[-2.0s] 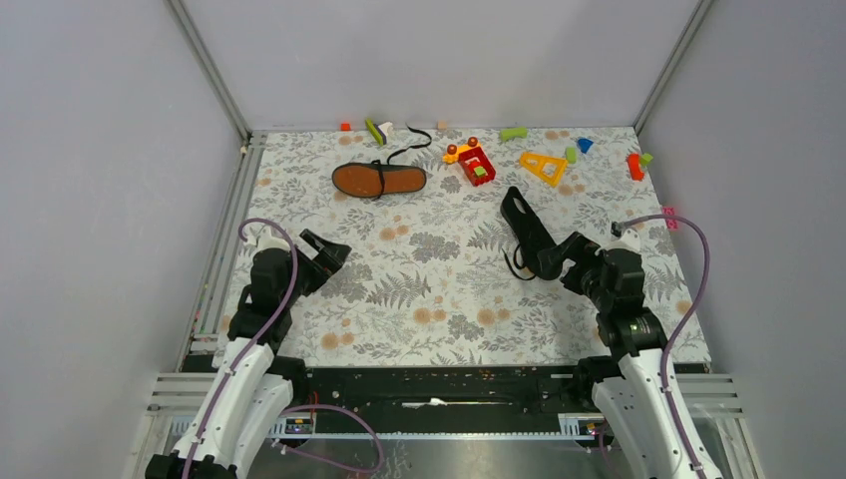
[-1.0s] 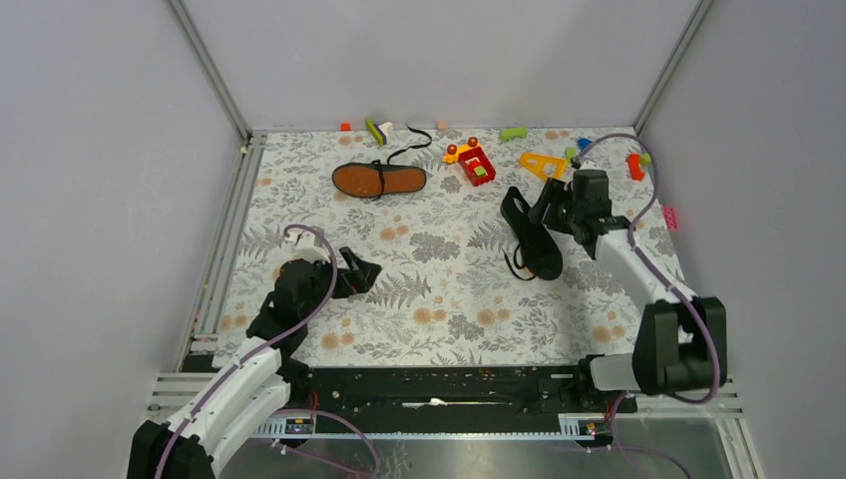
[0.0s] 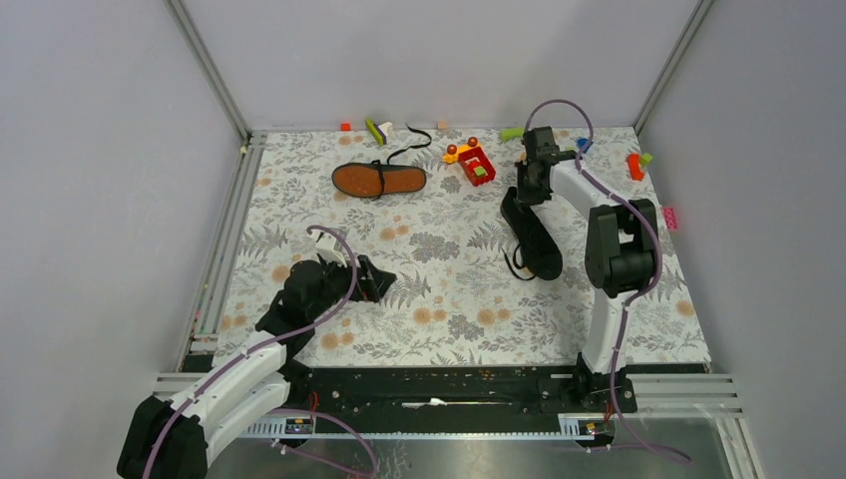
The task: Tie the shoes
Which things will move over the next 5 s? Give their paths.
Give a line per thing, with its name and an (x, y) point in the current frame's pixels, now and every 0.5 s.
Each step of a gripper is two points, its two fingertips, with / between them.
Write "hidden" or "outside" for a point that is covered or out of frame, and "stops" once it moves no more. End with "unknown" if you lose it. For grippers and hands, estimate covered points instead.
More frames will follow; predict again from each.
black lace-up shoe: (530, 234) (526, 238) (492, 253) (455, 275) (455, 258) stops
robot's left gripper: (367, 270)/(394, 275) (367, 269)/(394, 275) (366, 267)/(393, 275) (365, 267)/(392, 275) (374, 280)/(400, 285) (394, 274)/(418, 280) (416, 269)/(436, 273) (432, 275)/(437, 275) (433, 277)/(434, 277) (445, 276)/(445, 276) (460, 267)/(460, 267)
robot's right gripper: (523, 204)/(524, 204) (518, 202)/(518, 202) (502, 204)/(502, 204) (470, 240)/(470, 240) (464, 221)/(466, 222) (470, 241)/(487, 241) (475, 284)/(494, 282) (478, 287)/(496, 286) (477, 290)/(494, 289) (467, 286)/(484, 285) (450, 288)/(462, 283)

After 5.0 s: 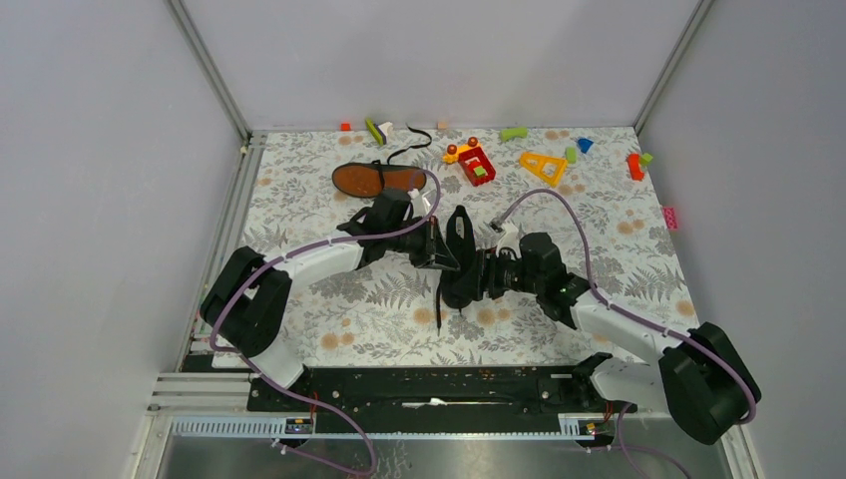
robot's left gripper: (459, 267)/(460, 267) (458, 264)/(459, 264) (439, 266)/(439, 266) (409, 255)/(409, 255) (402, 256)/(402, 256) (417, 251)/(418, 251) (431, 248)/(431, 248) (435, 247)/(436, 247) (420, 250)/(420, 250) (445, 264)/(445, 264) (469, 256)/(469, 256)
robot's right gripper: (451, 288)/(463, 283) (454, 281)/(454, 281) (502, 257)/(502, 257) (539, 248)/(539, 248) (529, 251)/(529, 251) (493, 283)/(493, 283) (474, 288)/(474, 288) (471, 287)/(471, 287) (487, 262)/(487, 262) (490, 258)/(490, 258) (490, 253)/(490, 253)

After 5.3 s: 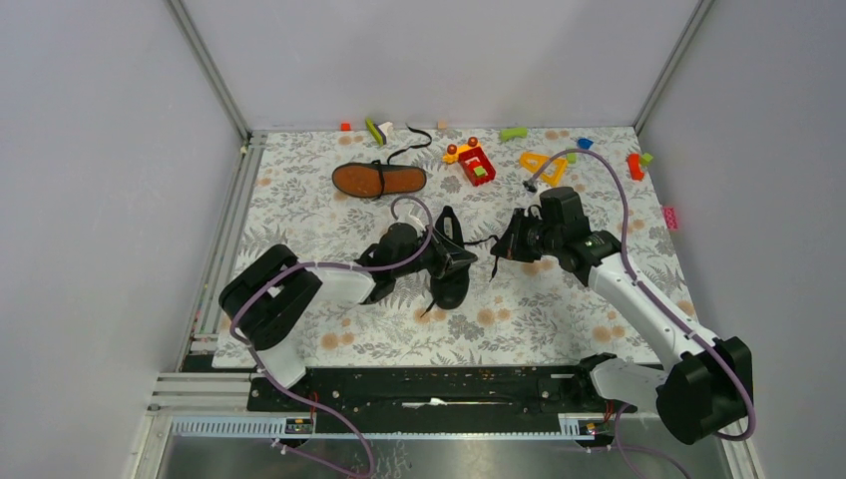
robot's left gripper: (475, 256)/(475, 255) (478, 238)/(478, 237) (478, 234)/(478, 232) (463, 256)/(466, 252) (442, 247)/(456, 243) (435, 252)/(449, 249) (438, 250)/(452, 247) (441, 247)/(448, 246) stops
robot's right gripper: (492, 250)/(492, 250) (490, 251)/(490, 251) (489, 246)/(489, 246) (489, 246)/(489, 246) (484, 254)/(484, 254) (473, 270)/(474, 271) (469, 265)/(480, 266) (463, 278)/(463, 278) (440, 274)/(448, 276) (475, 265)/(489, 267) (476, 288)/(487, 288)

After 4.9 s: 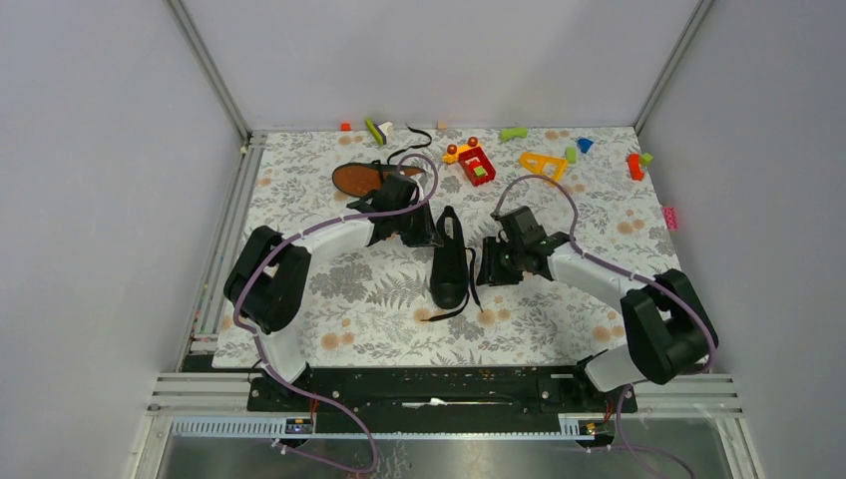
robot's right gripper: (478, 283)/(488, 283) (473, 294)/(485, 293) (483, 289)/(483, 289) (486, 252)/(486, 252) (461, 248)/(461, 248) (452, 239)/(452, 239) (450, 240)/(450, 240) (454, 241)/(454, 241) (449, 249)/(449, 249) (447, 251)/(447, 251) (440, 250)/(440, 250)

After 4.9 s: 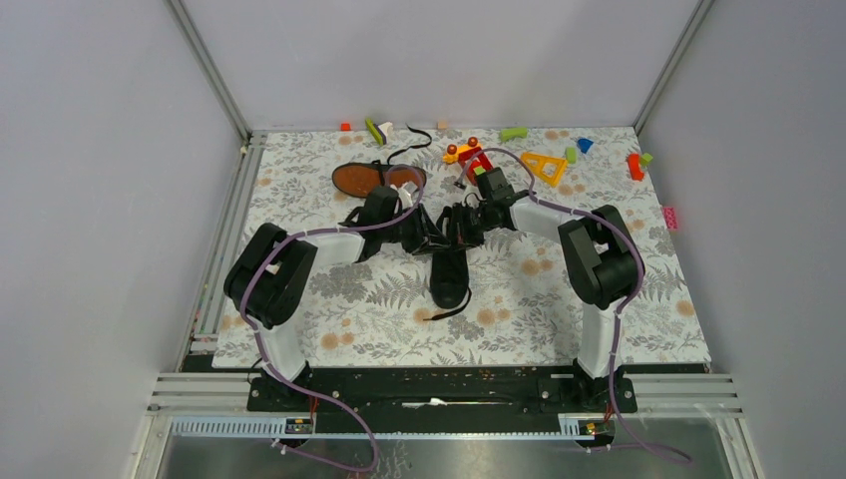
robot's left gripper: (446, 247)/(451, 244) (441, 245)/(446, 242) (424, 259)/(431, 256) (431, 260)/(439, 256) (442, 254)/(442, 254) (430, 266)/(431, 266) (415, 271)/(415, 271) (414, 272)/(414, 271) (391, 271)/(392, 271) (390, 279)/(390, 279) (392, 282)/(393, 282)
robot's right gripper: (441, 252)/(441, 252) (436, 245)/(436, 245) (436, 246)/(436, 246) (436, 246)/(436, 246) (435, 242)/(436, 243) (447, 232)/(457, 235) (465, 276)/(483, 276) (458, 278)/(468, 277) (471, 277)/(471, 277) (462, 275)/(470, 276) (458, 288)/(474, 287)

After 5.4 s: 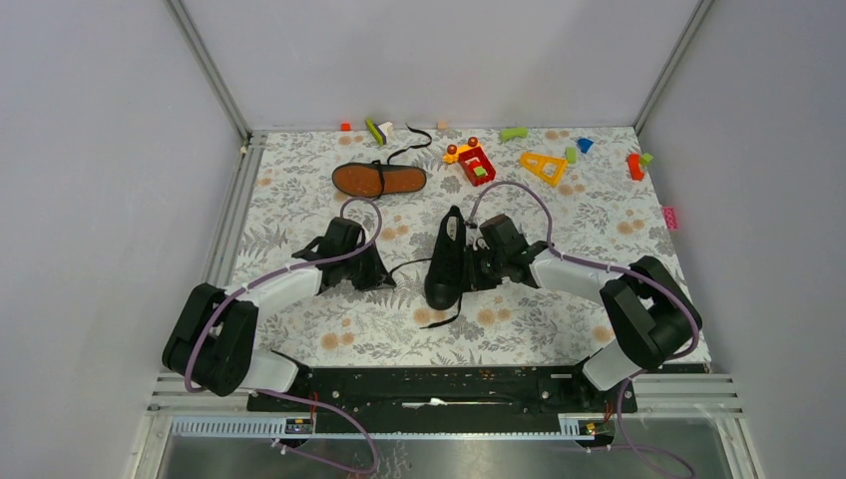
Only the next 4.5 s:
robot's left gripper: (394, 284)/(395, 284) (407, 304)/(407, 304) (426, 318)/(426, 318) (451, 326)/(451, 326) (459, 322)/(463, 323) (430, 293)/(446, 292) (396, 269)/(414, 265) (415, 255)/(429, 253) (422, 251)/(433, 249) (437, 252)/(438, 252)
robot's right gripper: (461, 288)/(462, 288) (443, 264)/(443, 264) (421, 249)/(421, 249) (416, 235)/(416, 235) (415, 236)/(425, 240) (432, 239)/(452, 240) (455, 295)/(475, 293) (446, 308)/(455, 306) (458, 298)/(458, 298) (477, 281)/(477, 281)

